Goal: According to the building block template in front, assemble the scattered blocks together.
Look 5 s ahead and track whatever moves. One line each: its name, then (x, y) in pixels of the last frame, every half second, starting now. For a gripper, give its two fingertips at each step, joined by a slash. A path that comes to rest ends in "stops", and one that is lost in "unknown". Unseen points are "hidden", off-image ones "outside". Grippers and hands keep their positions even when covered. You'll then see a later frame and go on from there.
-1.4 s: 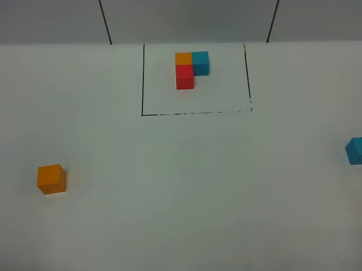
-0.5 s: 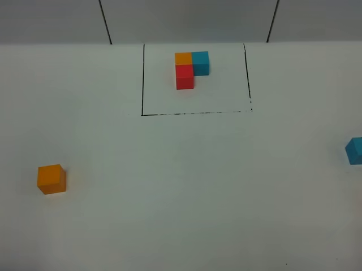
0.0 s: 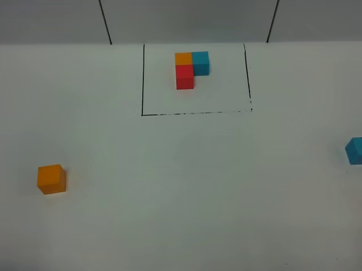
orange cube: (51, 179) (51, 179) (51, 179) (51, 179) (51, 179) (51, 179) (51, 179) (56, 166) (99, 135) (164, 132) (192, 116)
left gripper: outside outside outside (11, 189)/(65, 180) (15, 186)/(68, 177) (20, 189)/(72, 180) (28, 196)/(69, 188) (38, 180)/(64, 177) (84, 146)/(103, 146) (152, 144)/(163, 147) (182, 127)/(190, 134)

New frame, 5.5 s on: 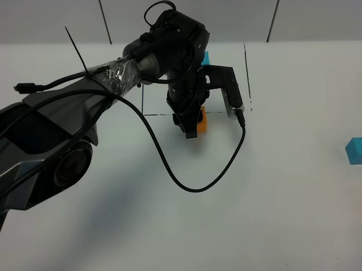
orange cube: (196, 120) (197, 125) stops
left gripper: (186, 129)/(192, 137) (186, 134)/(193, 141) (187, 136)/(193, 143) (187, 136)/(193, 143) (179, 133)/(190, 143) (172, 94)/(184, 102) (103, 81)/(118, 90) (16, 106)/(41, 113) outside outside outside

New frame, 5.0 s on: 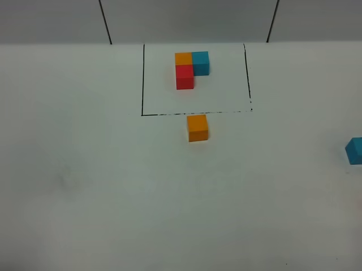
right gripper: outside outside outside outside outside outside outside outside (359, 213)/(361, 209) (361, 215)/(361, 211) (353, 199)/(355, 196)

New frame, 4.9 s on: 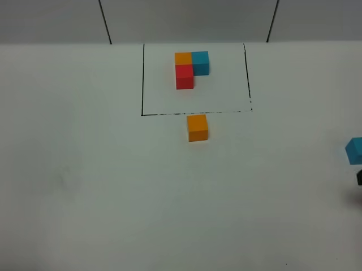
red cube: hidden hidden (265, 183) (217, 157) (209, 156) (202, 154) (202, 150) (203, 146) (202, 145) stops
right gripper: (361, 198)/(361, 195) (306, 203)/(321, 202) (252, 200)/(277, 199) (206, 175)/(231, 170) (197, 173)/(222, 168) (191, 171)/(215, 166) (191, 166)/(215, 163) (192, 162)/(215, 159) (191, 161)/(215, 158) (188, 159)/(214, 157) (179, 154)/(221, 152)

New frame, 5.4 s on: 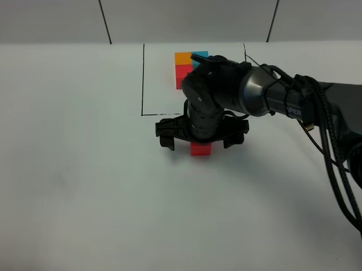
blue cube: hidden (357, 151) (357, 151) (357, 151) (357, 151) (357, 151) (332, 142) (283, 130) (240, 125) (226, 126) (221, 125)
right gripper: (171, 150)/(226, 147) (243, 148)/(302, 148) (308, 151)/(354, 150) (333, 145)/(361, 142) (343, 160)/(361, 155) (345, 165)/(361, 159) (334, 165)/(339, 150) (300, 155)/(292, 136) (259, 143)/(248, 129) (244, 142)/(234, 129) (238, 142)/(229, 129)

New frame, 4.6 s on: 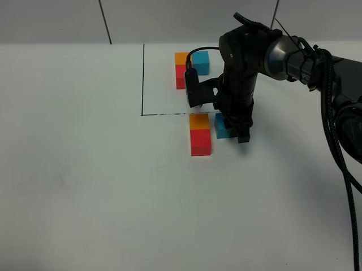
blue cube: (225, 125) (221, 125) (220, 125) (219, 126) (218, 126) stops
right gripper: (243, 142)/(233, 129) (238, 142)/(229, 129) (236, 142)/(227, 129) (235, 143)/(226, 130) (233, 143)/(225, 130) (231, 143)/(223, 130) (231, 143)/(223, 130) (234, 146)/(227, 132) (244, 108)/(242, 91) outside outside

